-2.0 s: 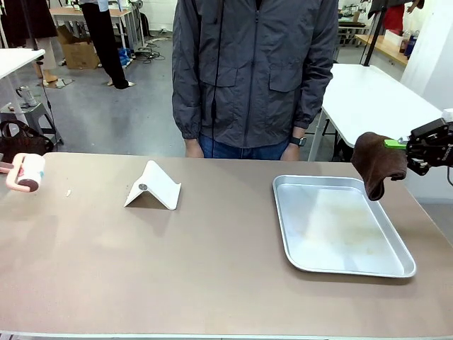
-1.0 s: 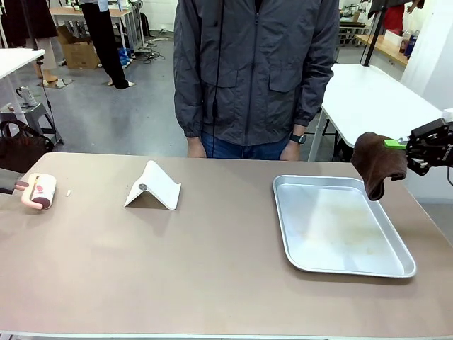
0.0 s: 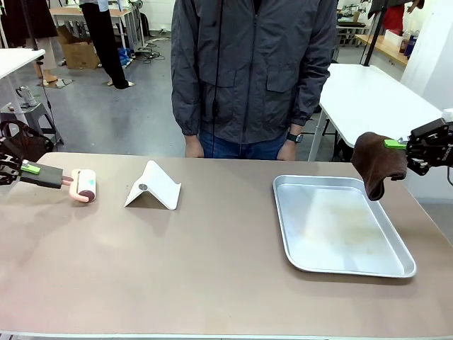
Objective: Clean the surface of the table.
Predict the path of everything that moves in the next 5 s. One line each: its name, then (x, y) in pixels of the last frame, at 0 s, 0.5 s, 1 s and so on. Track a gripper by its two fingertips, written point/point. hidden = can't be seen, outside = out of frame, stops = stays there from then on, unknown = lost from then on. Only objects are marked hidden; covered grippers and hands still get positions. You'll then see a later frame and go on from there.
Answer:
pink lint roller with black handle: (60, 181) (40, 190) (19, 200) (3, 208) (4, 211) (4, 210) (4, 210) (4, 210) (8, 201) (50, 168) (109, 161)
brown cloth: (377, 161) (377, 161) (377, 161) (377, 161) (377, 161) (377, 161) (377, 161) (375, 161) (351, 166) (279, 169) (242, 183)
robot's left gripper: (36, 174)/(33, 180) (37, 157)/(35, 164) outside outside outside outside outside outside outside (12, 151)/(14, 159) (90, 148)/(89, 155)
robot's right gripper: (383, 149)/(384, 146) (383, 149)/(384, 146) (383, 149)/(384, 146) (383, 149)/(384, 146) (383, 149)/(384, 146) (383, 149)/(384, 146) (383, 149)/(384, 146) (383, 149)/(384, 146) (352, 154)/(352, 151) (274, 157)/(274, 154) (234, 174)/(234, 171)

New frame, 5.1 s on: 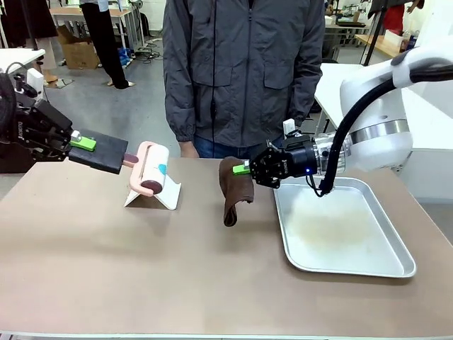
pink lint roller with black handle: (121, 161) (125, 163) (136, 166) (147, 167) (156, 171) (158, 173) (160, 175) (161, 176) (161, 176) (158, 178) (157, 178)
brown cloth: (236, 186) (237, 187) (244, 191) (241, 202) (239, 203) (236, 203) (235, 203) (234, 201) (235, 207) (239, 214) (245, 219)
robot's left gripper: (94, 148)/(93, 155) (90, 149)/(88, 156) (114, 149)/(110, 154) (131, 150)/(125, 154) (145, 153)/(139, 156) (149, 157)/(143, 160) (150, 158)/(144, 161) (151, 160)/(145, 162) (152, 158)/(144, 162) (155, 160)/(138, 168) (155, 153)/(128, 165)
robot's right gripper: (235, 175)/(235, 172) (235, 175)/(235, 173) (242, 181)/(241, 179) (239, 190)/(237, 188) (236, 192)/(235, 190) (231, 190)/(230, 188) (232, 191)/(231, 188) (232, 191)/(231, 188) (235, 197)/(231, 189) (242, 204)/(234, 192) (252, 211)/(233, 197)

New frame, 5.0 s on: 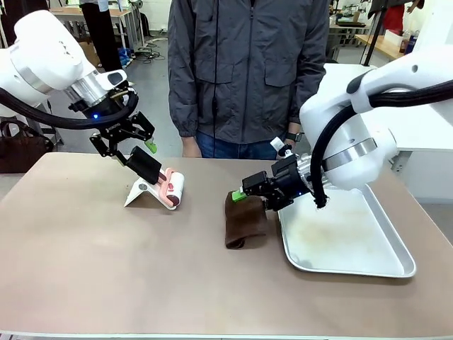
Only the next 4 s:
brown cloth: (245, 219) (251, 219) (255, 220) stops
robot's left gripper: (155, 153)/(128, 165) (135, 139)/(106, 151) (105, 124)/(75, 142) (79, 141)/(66, 171) (65, 151)/(71, 184) (69, 153)/(75, 183) (66, 156)/(73, 186) stops
robot's right gripper: (252, 211)/(233, 197) (262, 189)/(238, 187) (258, 172)/(233, 166) (287, 187)/(271, 160) (347, 176)/(347, 138) (373, 184)/(383, 145) stops

